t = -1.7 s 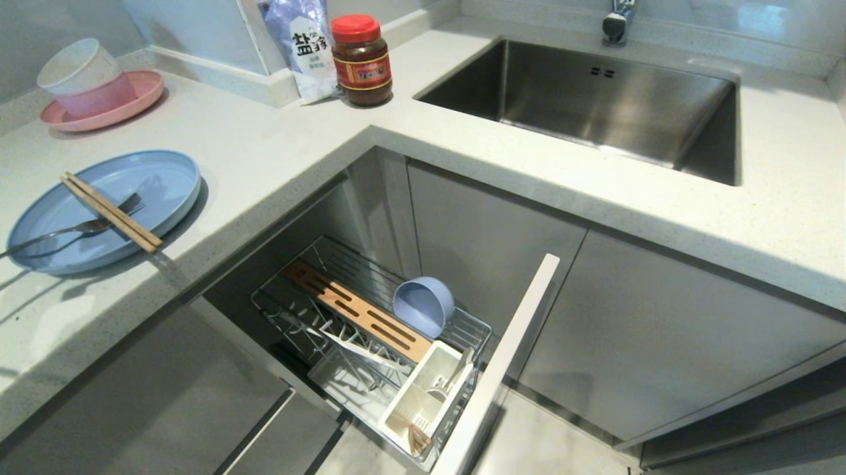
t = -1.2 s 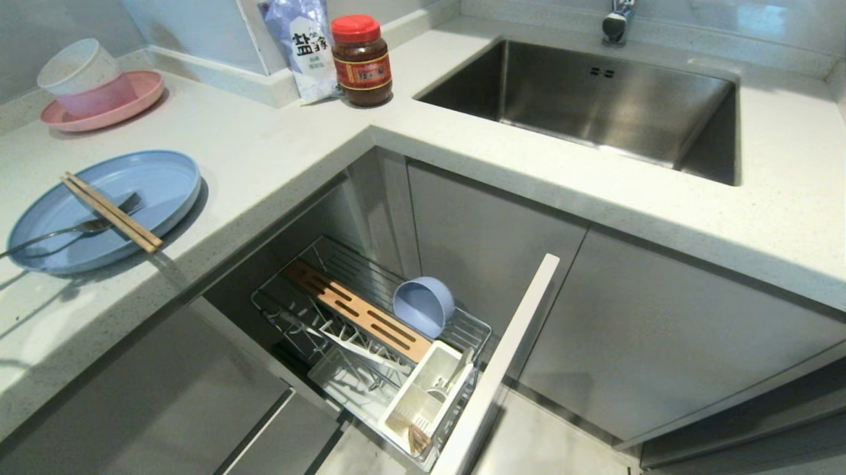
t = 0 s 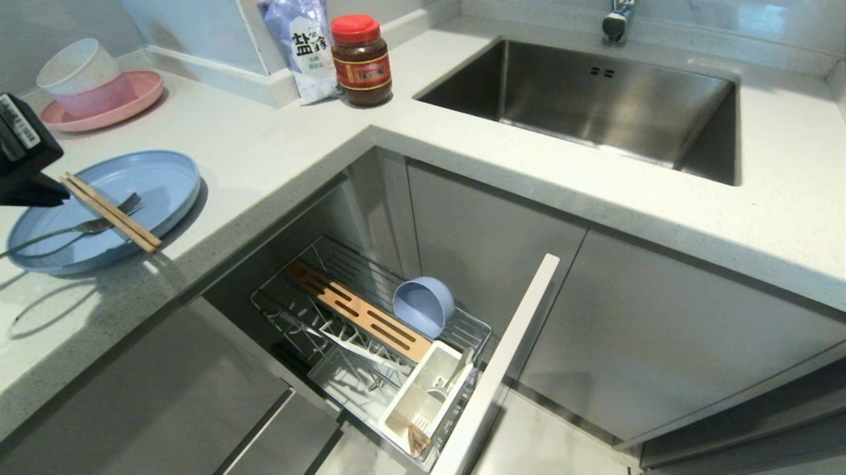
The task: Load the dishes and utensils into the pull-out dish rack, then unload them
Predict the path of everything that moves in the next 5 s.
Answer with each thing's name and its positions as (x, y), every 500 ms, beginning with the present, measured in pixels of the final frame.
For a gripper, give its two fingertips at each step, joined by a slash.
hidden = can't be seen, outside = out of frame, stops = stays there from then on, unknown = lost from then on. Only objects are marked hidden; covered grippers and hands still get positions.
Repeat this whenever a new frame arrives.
wooden chopsticks: (111, 212) (111, 212) (111, 212) (111, 212) (111, 212) (112, 213) (113, 214) (115, 215) (92, 197) (57, 152) (94, 183)
robot's left gripper: (59, 192)/(61, 191) (84, 213)/(87, 211) (49, 230)/(118, 197) (54, 242)/(148, 197) (73, 244)/(171, 196) (77, 244)/(178, 195) (97, 234)/(158, 204) (123, 218)/(126, 216) (106, 207)/(110, 205) (49, 153)/(53, 150) (105, 144)/(108, 140)

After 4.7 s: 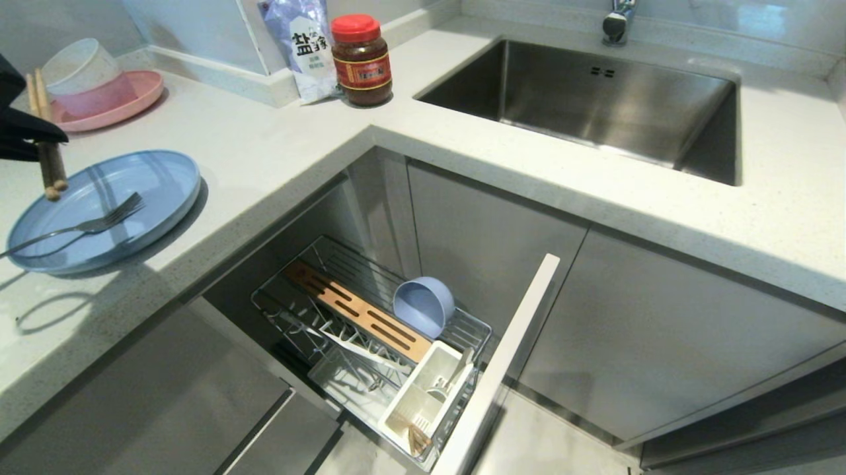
wooden chopsticks: (45, 135) (119, 207) (193, 280) (244, 344) (280, 404) (265, 439) (279, 463) (299, 467) (320, 464) (340, 451) (356, 449)
robot's left gripper: (56, 139)/(59, 136) (138, 164)/(140, 160) (200, 281)/(203, 279) (263, 363)/(267, 362) (282, 414)/(286, 414) (247, 460)/(251, 461) outside outside outside (333, 461)/(336, 463) (352, 459)/(354, 461)

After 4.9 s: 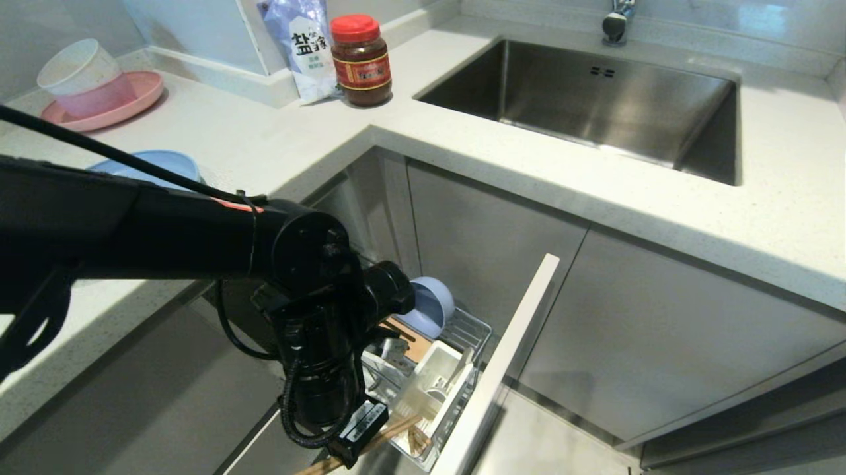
wooden chopsticks: (353, 449) (365, 450) (379, 445) (386, 441) (392, 436) (398, 429) stops
robot's left gripper: (347, 460)/(349, 462) (366, 455)/(368, 456) (378, 451)/(380, 453) (385, 443)/(388, 444) (388, 443)/(390, 445) (379, 436)/(400, 448) (368, 426)/(412, 451) (349, 399)/(406, 427) (337, 379)/(373, 396) (345, 339)/(347, 339) (287, 221)/(288, 221)

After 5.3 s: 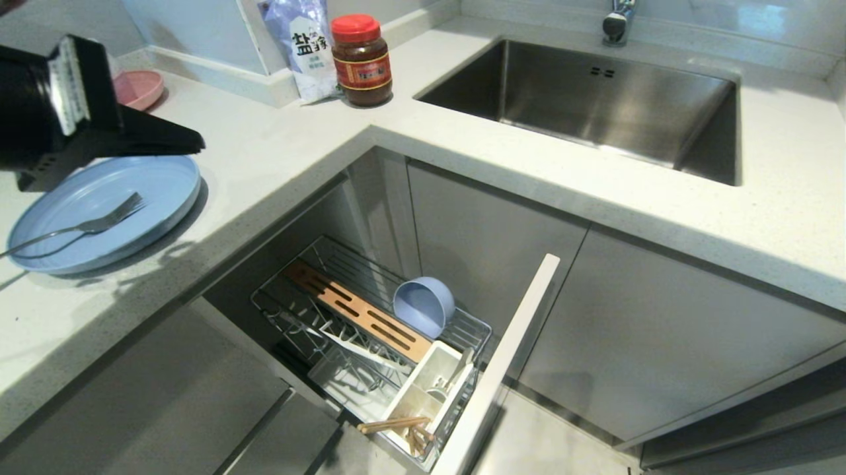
robot's left gripper: (204, 144)/(205, 143) (4, 72)/(6, 71) outside outside outside outside outside/(17, 221) (24, 231)/(79, 234) (31, 230)/(101, 238) (35, 229)/(109, 239) (37, 232)/(114, 245)

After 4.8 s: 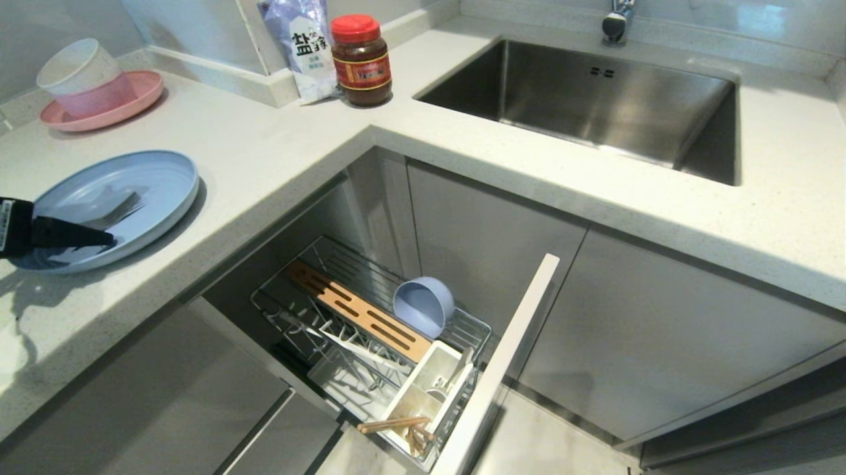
metal fork: (74, 230) (72, 230) (67, 233) (69, 221) (82, 188) (95, 154) (180, 233) (283, 340) (353, 405) (372, 406) (385, 400)
robot's left gripper: (35, 231)/(112, 243) (50, 236)/(105, 245) (76, 240)/(78, 241) (76, 233)/(78, 233) (71, 163)/(73, 163) (143, 118)/(144, 116) (285, 233)/(286, 232) (357, 353)/(359, 353) (386, 401)/(388, 401) (397, 402)/(399, 403) (403, 398)/(405, 399)

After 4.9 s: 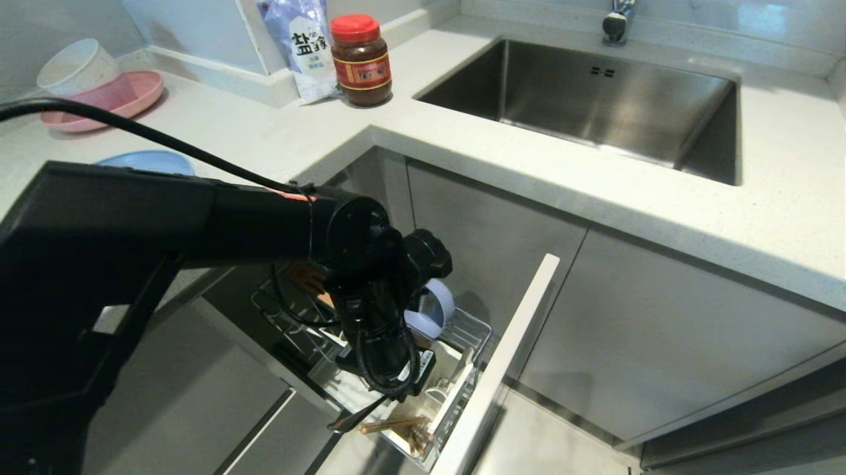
wooden chopsticks: (395, 425) (395, 425) (395, 425) (395, 425) (395, 425) (395, 425) (393, 426) (384, 419) (370, 412) stops
metal fork: (382, 401) (393, 397) (404, 393) (411, 390) (413, 388) (414, 386) (414, 385) (418, 381) (407, 375) stops
pull-out dish rack drawer: (387, 350) (387, 350) (387, 350) (387, 350) (387, 350) (387, 350) (387, 350) (377, 343) (364, 335) stops
robot's left gripper: (401, 399)/(403, 400) (407, 400)/(408, 401) (419, 396)/(420, 397) (424, 395)/(426, 396) (428, 394)/(429, 395) (427, 388)/(428, 389) (426, 387)/(427, 388) (412, 378)/(443, 394) (406, 367)/(452, 389) (408, 359)/(455, 379) (416, 346)/(418, 347)

